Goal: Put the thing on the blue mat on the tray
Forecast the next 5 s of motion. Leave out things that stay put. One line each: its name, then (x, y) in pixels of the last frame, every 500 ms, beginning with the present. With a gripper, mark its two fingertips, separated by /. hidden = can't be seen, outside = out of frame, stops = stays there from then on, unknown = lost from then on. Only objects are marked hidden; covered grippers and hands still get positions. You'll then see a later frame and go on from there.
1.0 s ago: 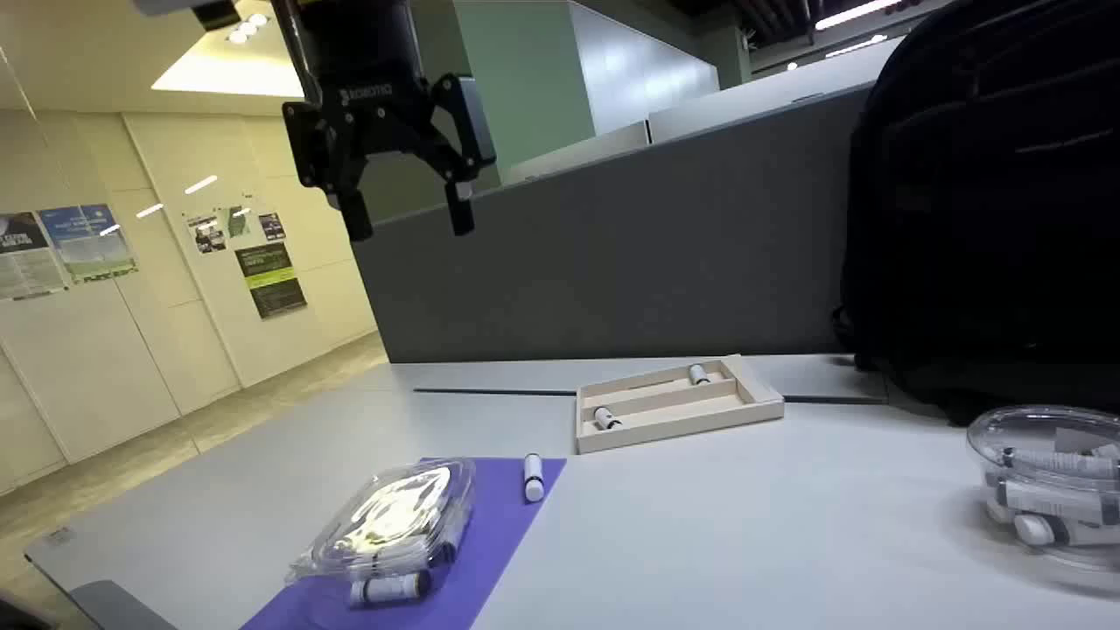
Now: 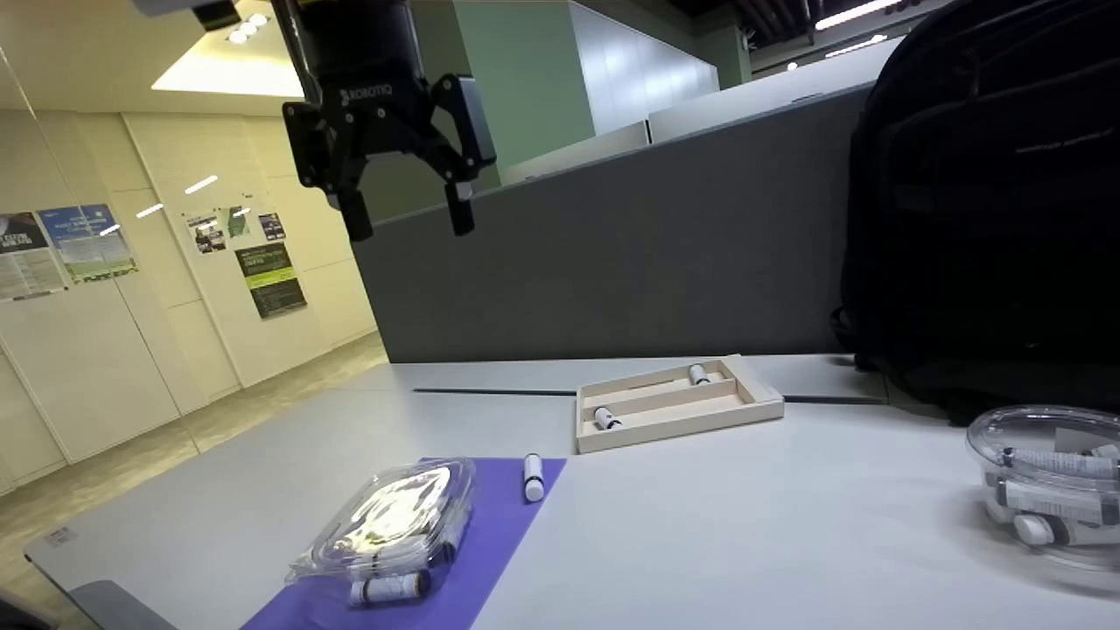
small white bottle with black band: (534, 478) (534, 478) (534, 478) (534, 478) (534, 478) (534, 478) (534, 478) (534, 478) (535, 474) (537, 470) (560, 421)
gripper: (465, 231)/(369, 238) (518, 254)/(430, 268) (552, 321)/(476, 339) (567, 366)/(501, 385) (560, 412)/(494, 427) (560, 431)/(494, 441) (562, 435)/(496, 446) (582, 451)/(517, 460) (563, 469)/(525, 476) (548, 468)/(530, 471) (570, 417)/(552, 421)

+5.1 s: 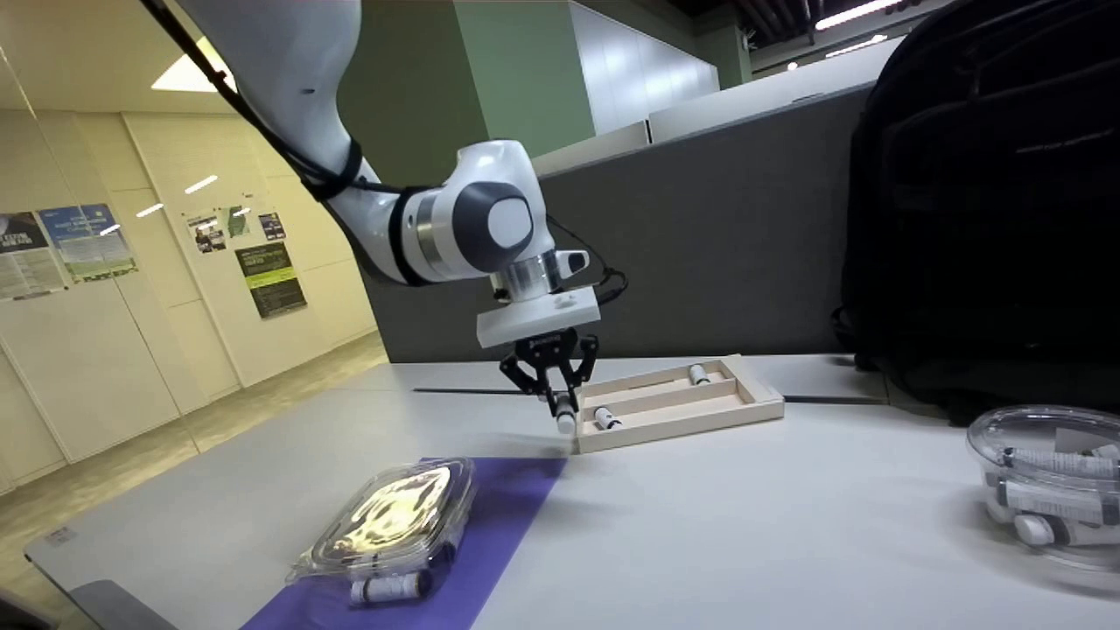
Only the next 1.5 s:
small white bottle with black band: (563, 413) (605, 390) (620, 400) (633, 412)
gripper: (575, 408)/(558, 412) (613, 381)/(597, 385) (636, 406)/(619, 409) (645, 398)/(615, 402)

